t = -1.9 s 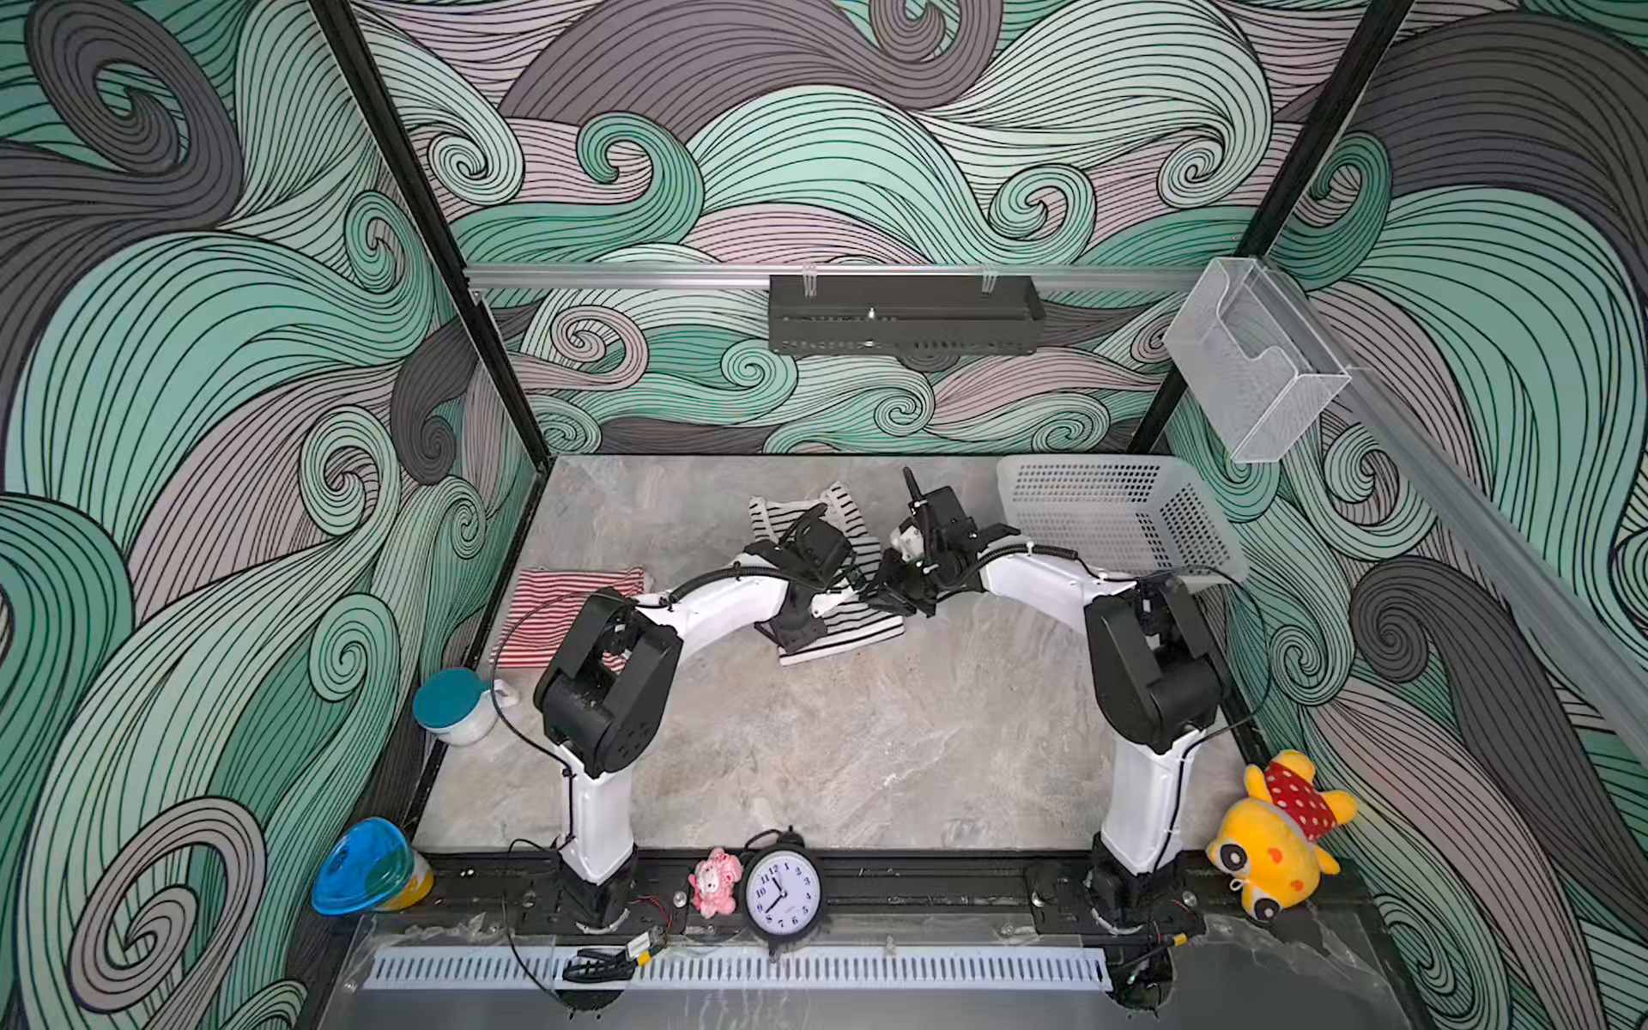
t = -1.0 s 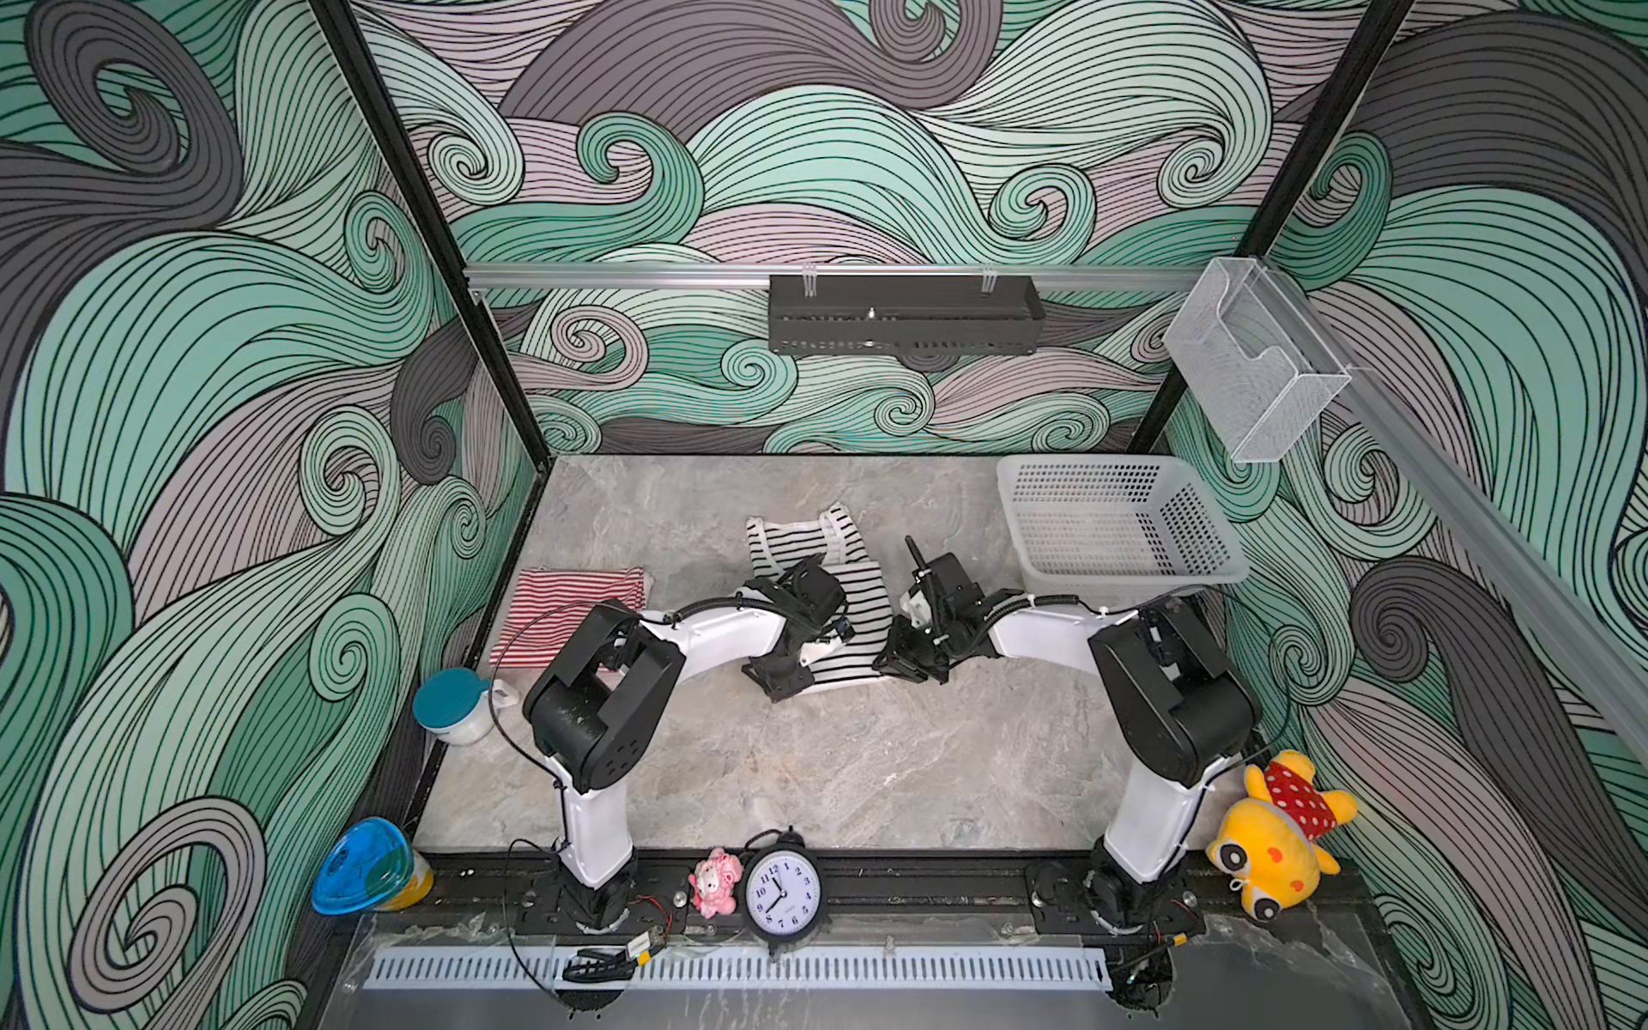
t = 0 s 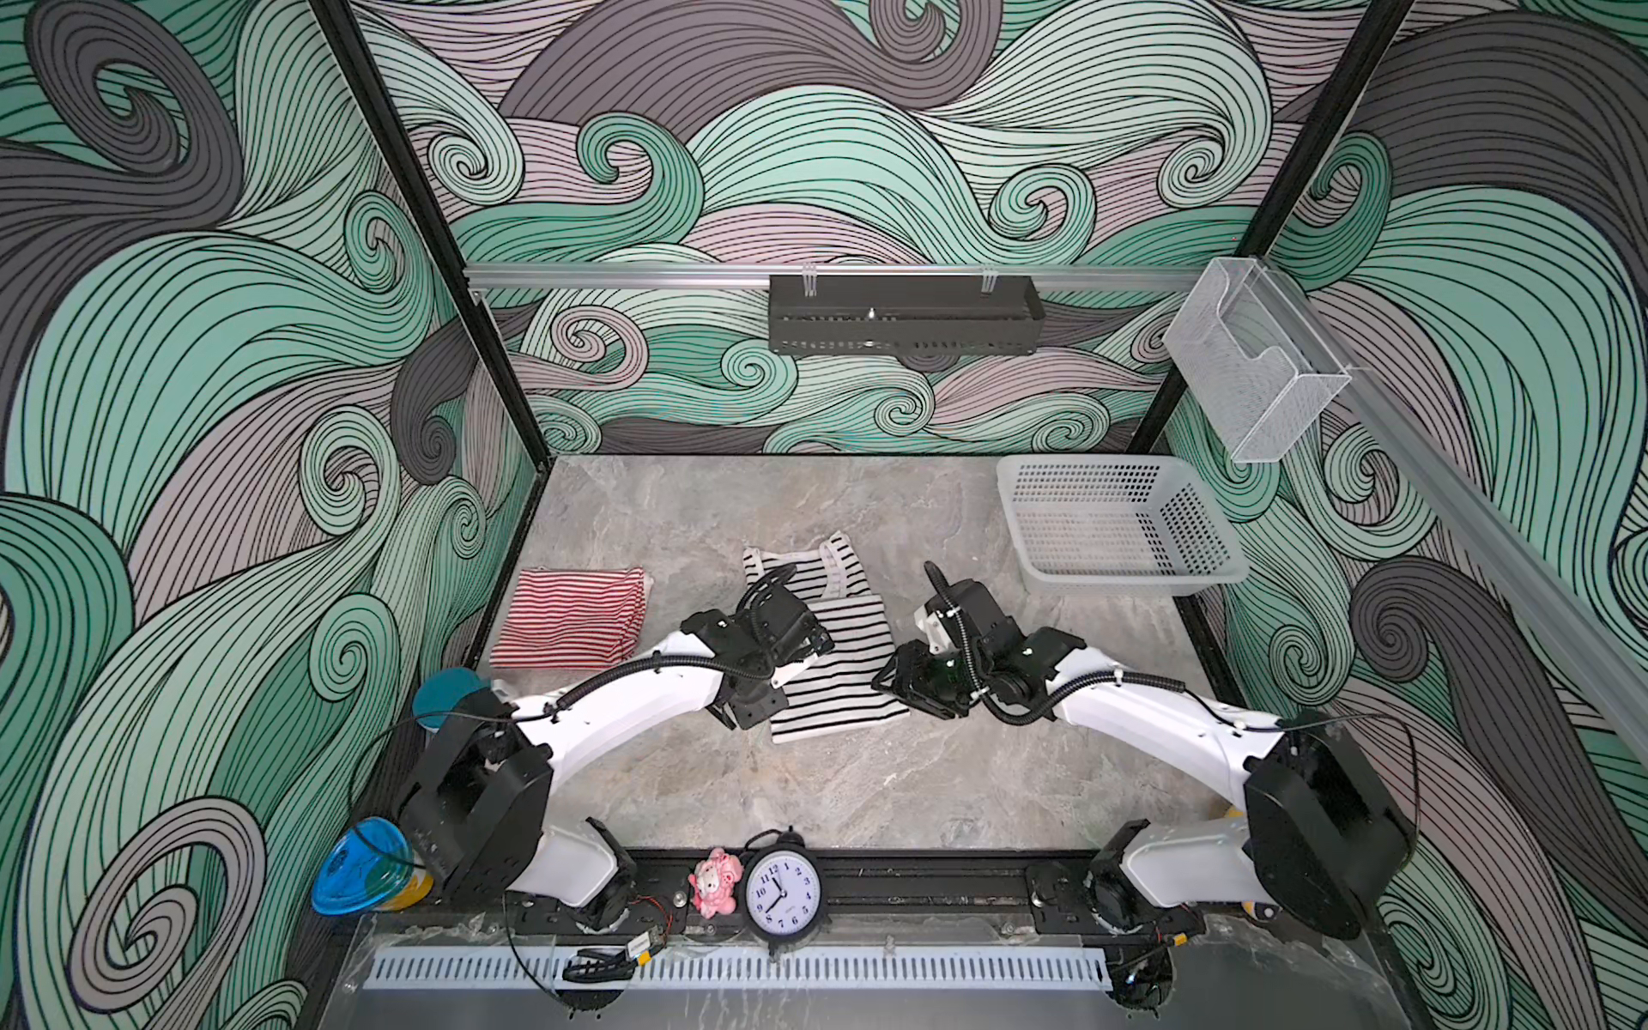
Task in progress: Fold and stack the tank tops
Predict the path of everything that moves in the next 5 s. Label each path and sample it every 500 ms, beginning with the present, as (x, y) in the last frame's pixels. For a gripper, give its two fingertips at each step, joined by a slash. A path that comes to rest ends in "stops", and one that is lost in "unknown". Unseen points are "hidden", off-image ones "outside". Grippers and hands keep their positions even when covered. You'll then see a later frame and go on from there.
black-and-white striped tank top: (827, 639) (827, 639) (827, 639) (827, 639) (827, 639) (824, 636) (824, 636) (824, 636) (829, 641) (840, 653) (860, 673)
robot's left gripper: (747, 675)/(761, 701) (738, 670)/(751, 695) (740, 678)/(753, 702) (743, 681)/(755, 704) (750, 698)/(762, 722) (761, 720)/(771, 746) (773, 720)/(782, 746) (772, 727)/(777, 746) (778, 731)/(778, 732) (806, 738)/(806, 739) (831, 749)/(831, 749)
robot's right gripper: (873, 685)/(898, 698) (900, 711)/(923, 727) (895, 712)/(912, 726) (898, 713)/(907, 721) (899, 714)/(900, 714) (899, 710)/(899, 710) (898, 710)/(898, 710) (897, 709)/(897, 709) (899, 706)/(899, 706) (918, 676)/(918, 676) (948, 667)/(948, 667)

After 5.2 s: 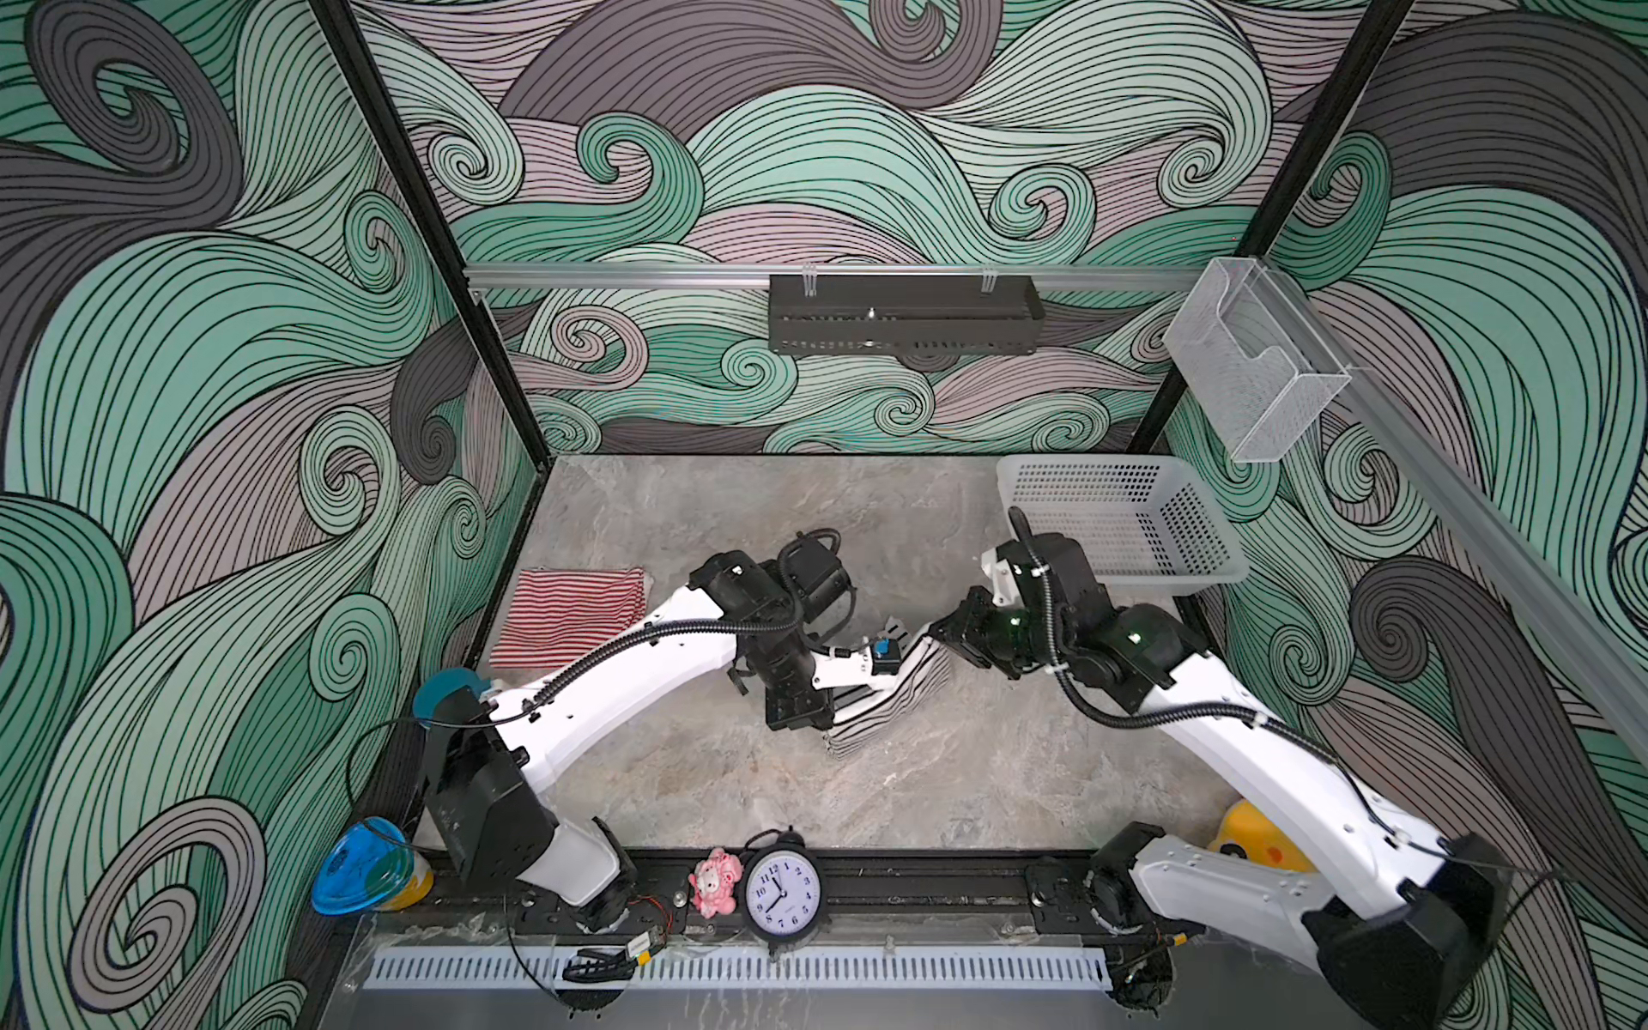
robot's left gripper: (827, 723)/(827, 724) (807, 661)/(807, 662) (794, 660)/(794, 661) (786, 642)/(793, 652) (818, 641)/(825, 654) (790, 663)/(797, 673) (792, 635)/(800, 647) (812, 695)/(819, 708) (801, 727)/(807, 739) (769, 691)/(776, 703) (759, 676)/(766, 688)
robot's right gripper: (932, 631)/(932, 631) (903, 592)/(904, 592) (895, 604)/(895, 604) (883, 598)/(908, 610) (894, 647)/(900, 650) (905, 687)/(910, 689) (879, 625)/(889, 631) (875, 624)/(883, 631) (882, 639)/(889, 646) (881, 637)/(893, 646) (838, 676)/(847, 682)

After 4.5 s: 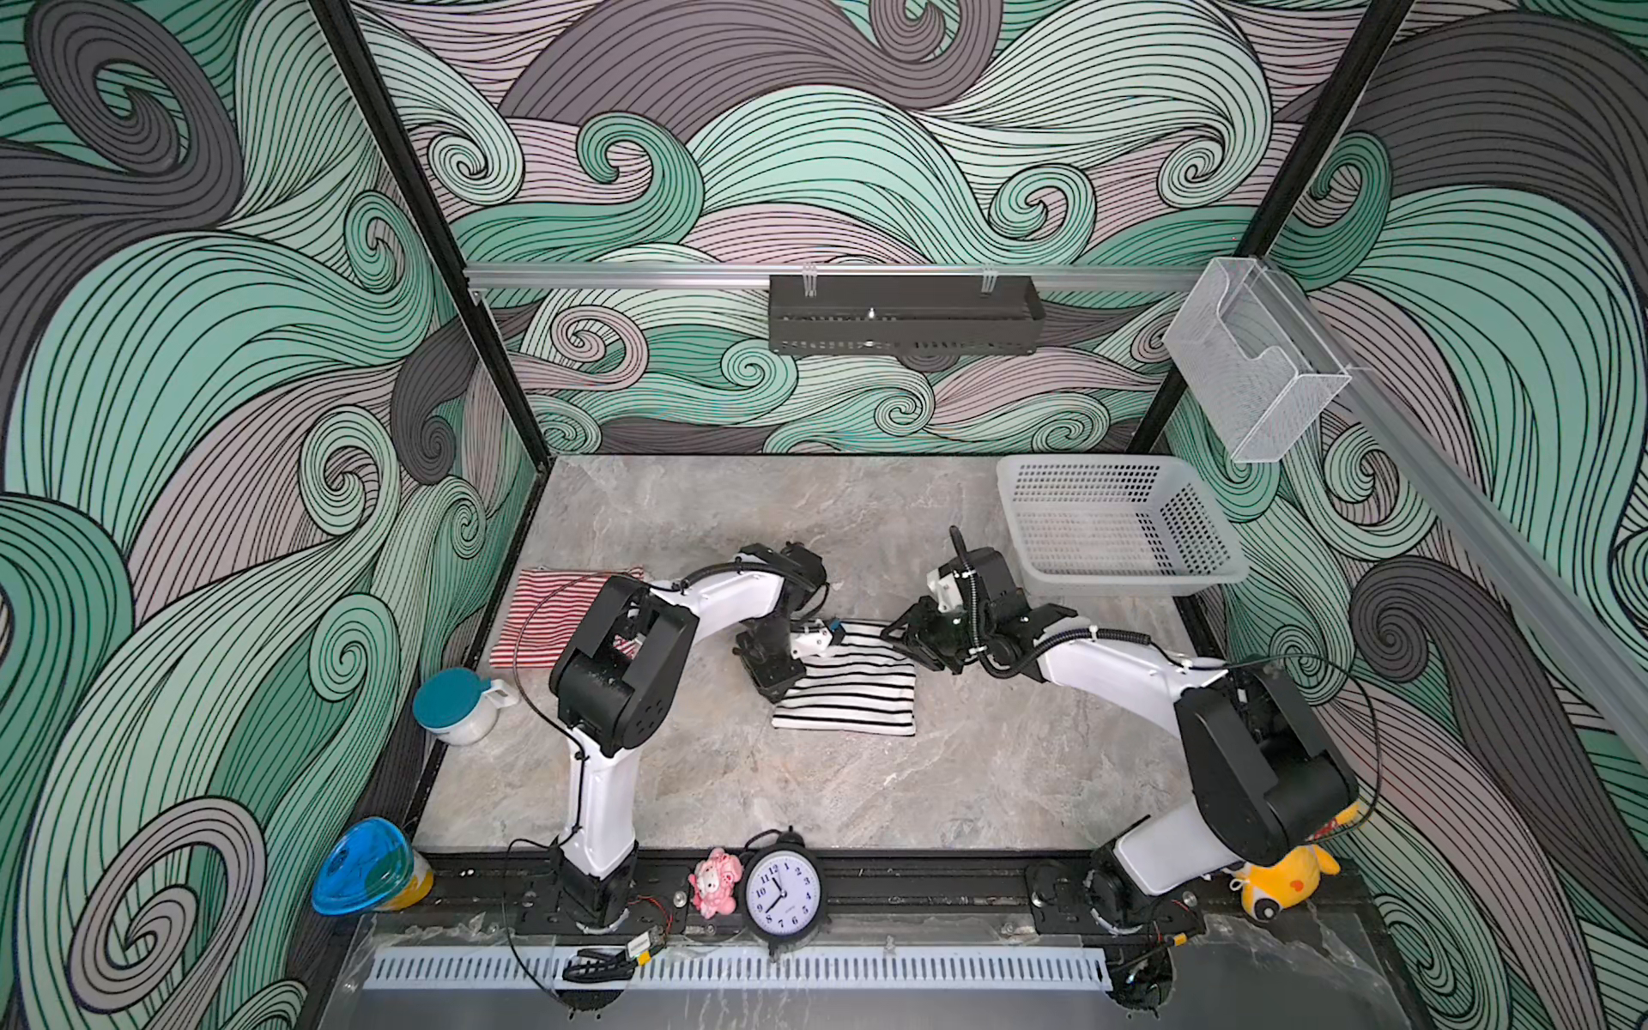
black-and-white striped tank top: (845, 677) (845, 677) (845, 681) (840, 684) (834, 680) (828, 677) (817, 672) stops
robot's left gripper: (769, 691)/(776, 703) (759, 676)/(766, 688) (738, 679)/(745, 690) (708, 652)/(721, 663) (670, 628)/(690, 637) (721, 675)/(742, 675) (727, 665)/(749, 664) (732, 654)/(755, 651) (753, 654)/(777, 652) (760, 659)/(783, 655) (768, 665)/(782, 662)
robot's right gripper: (881, 637)/(893, 646) (838, 676)/(847, 682) (834, 714)/(841, 720) (820, 709)/(827, 714) (805, 679)/(817, 687) (847, 715)/(858, 722) (822, 705)/(830, 712) stops

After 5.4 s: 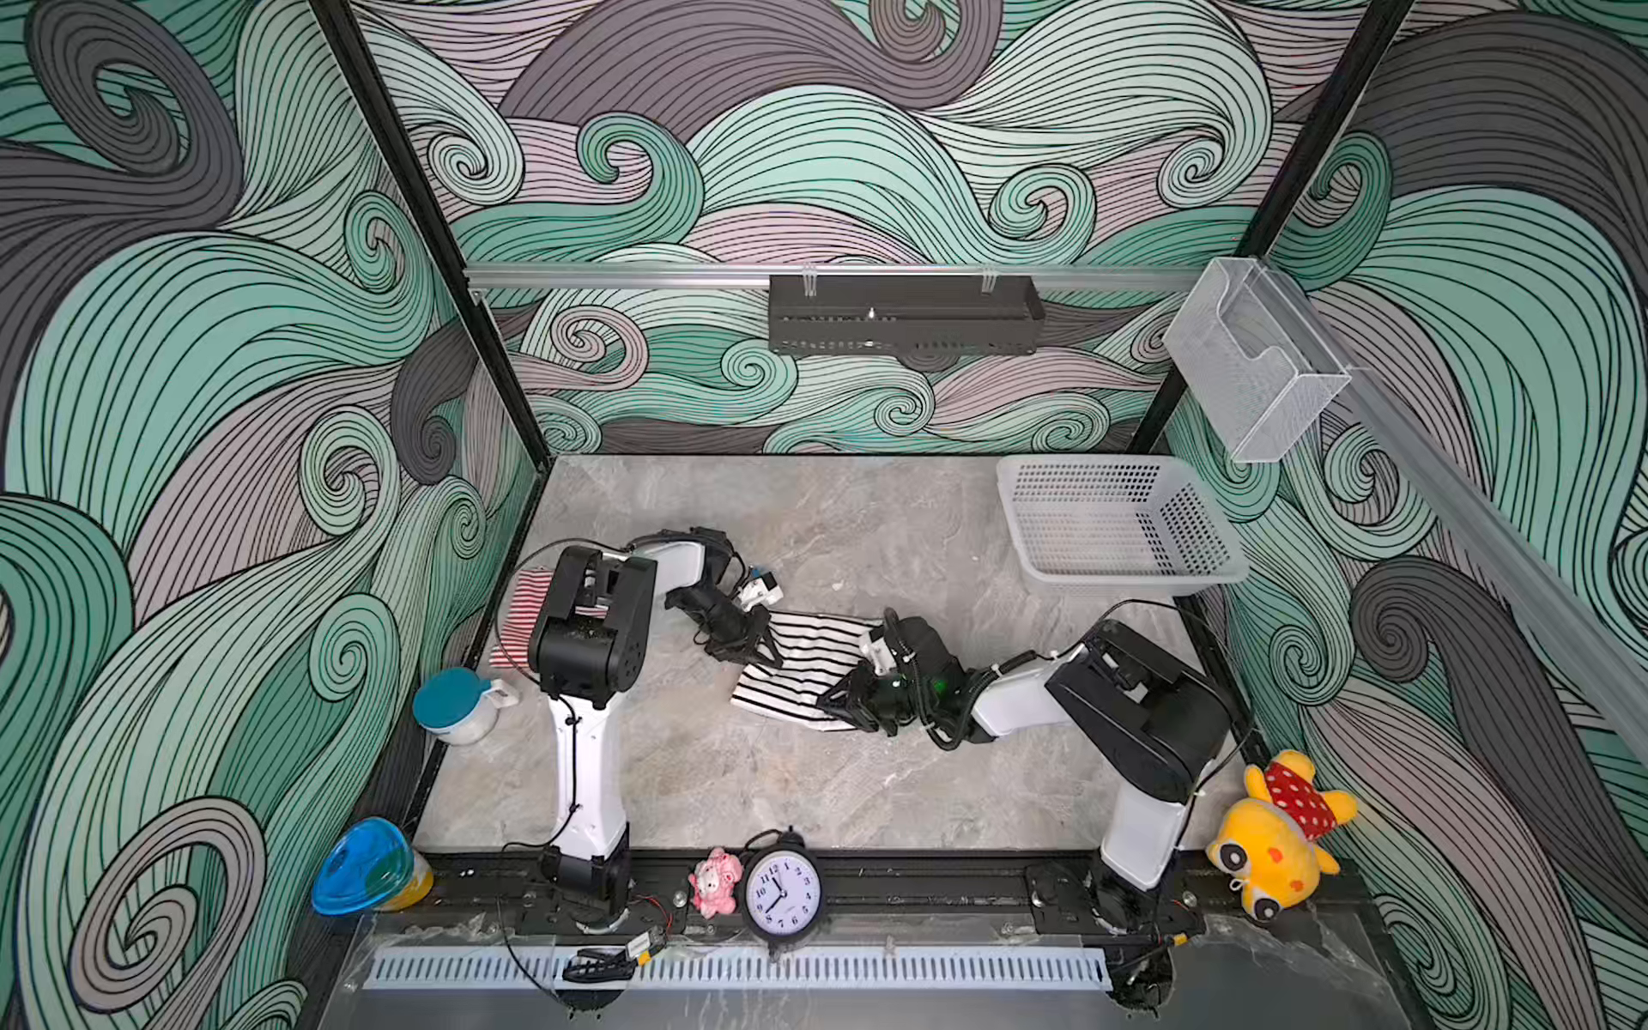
black-and-white striped tank top: (806, 669) (809, 672) (791, 659) (716, 628) (632, 604) (599, 591) (590, 592) (581, 601) (577, 611) stops
robot's left gripper: (777, 670)/(780, 669) (772, 668)/(773, 668) (756, 653)/(757, 653) (686, 617)/(687, 617) (605, 588)/(606, 588) (585, 578)/(586, 579) (567, 574)/(569, 574) (553, 586)/(554, 586) (549, 594)/(552, 594) (537, 611)/(551, 612) (485, 590)/(515, 593)
robot's right gripper: (819, 704)/(825, 710) (830, 712)/(837, 718) (841, 708)/(851, 715) (845, 681)/(855, 688) (831, 674)/(841, 682) (828, 679)/(838, 686) (824, 680)/(833, 686) (822, 680)/(831, 686) (819, 680)/(828, 687) stops

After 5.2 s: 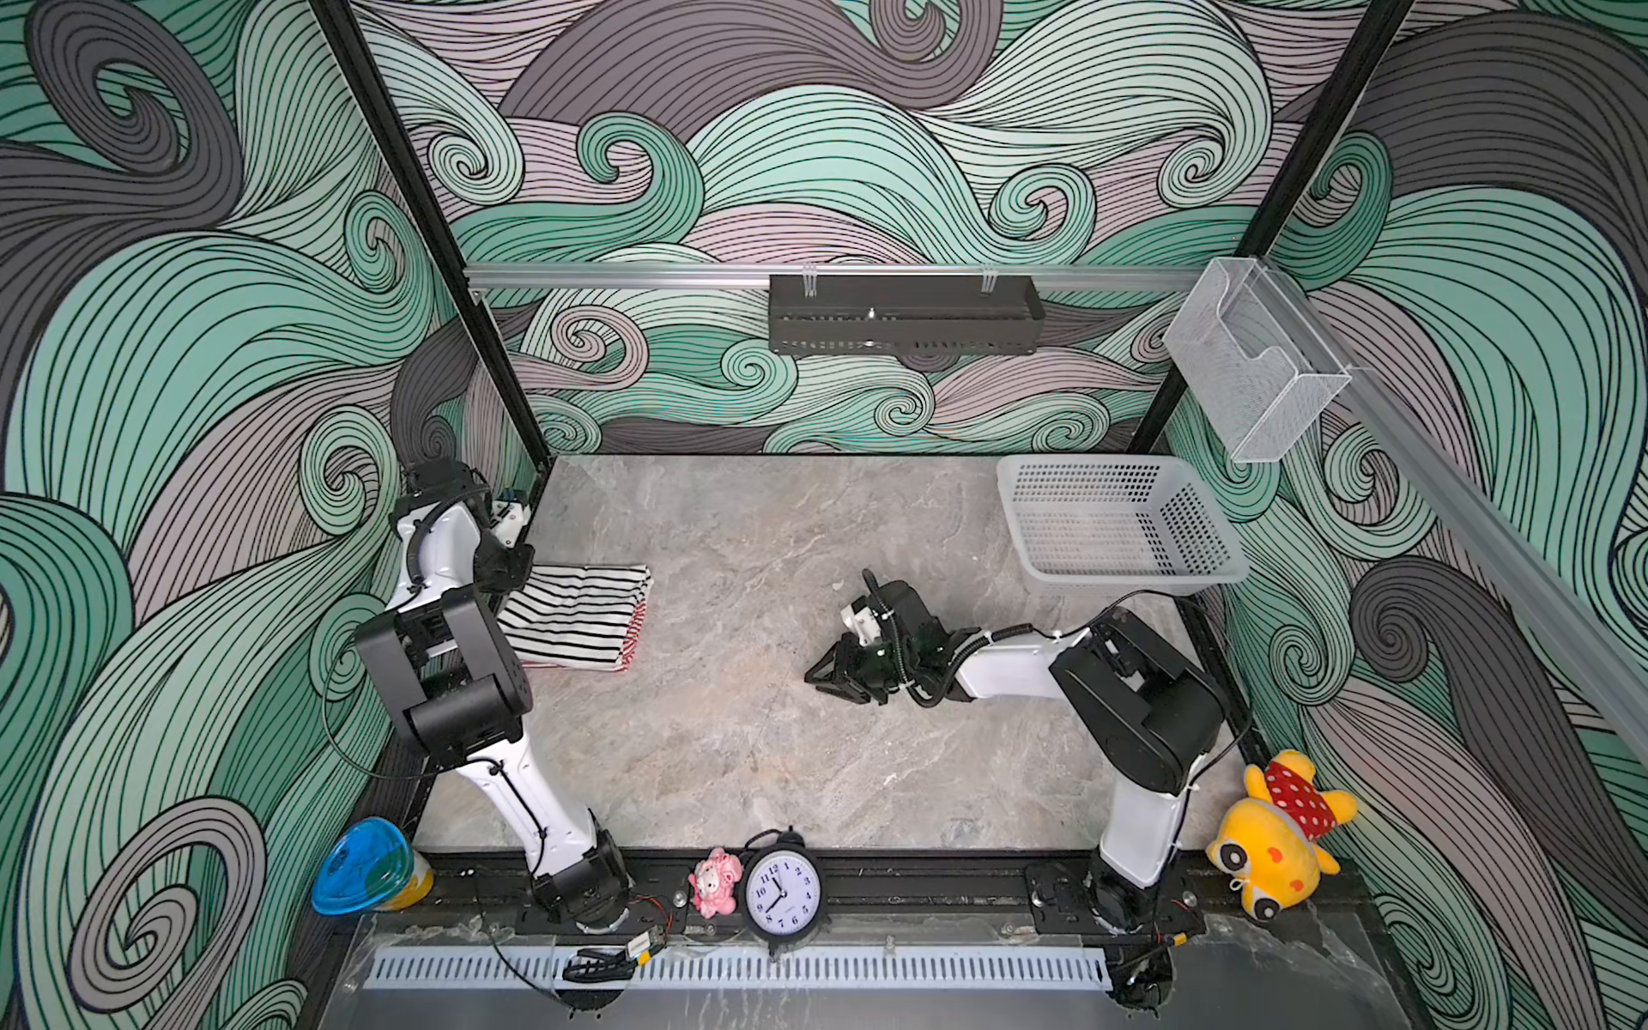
robot's left gripper: (509, 587)/(515, 587) (527, 608)/(527, 608) (509, 623)/(510, 623) (490, 604)/(503, 605) (508, 551)/(556, 553) (589, 580)/(651, 581) (621, 611)/(676, 615) (640, 596)/(695, 605) (621, 592)/(678, 594) stops
robot's right gripper: (806, 679)/(815, 686) (805, 681)/(815, 688) (807, 683)/(817, 690) (818, 658)/(830, 665) (885, 566)/(913, 584) (1007, 561)/(1059, 591) (1048, 627)/(1112, 646) (1039, 609)/(1102, 619) (1028, 593)/(1089, 598) stops

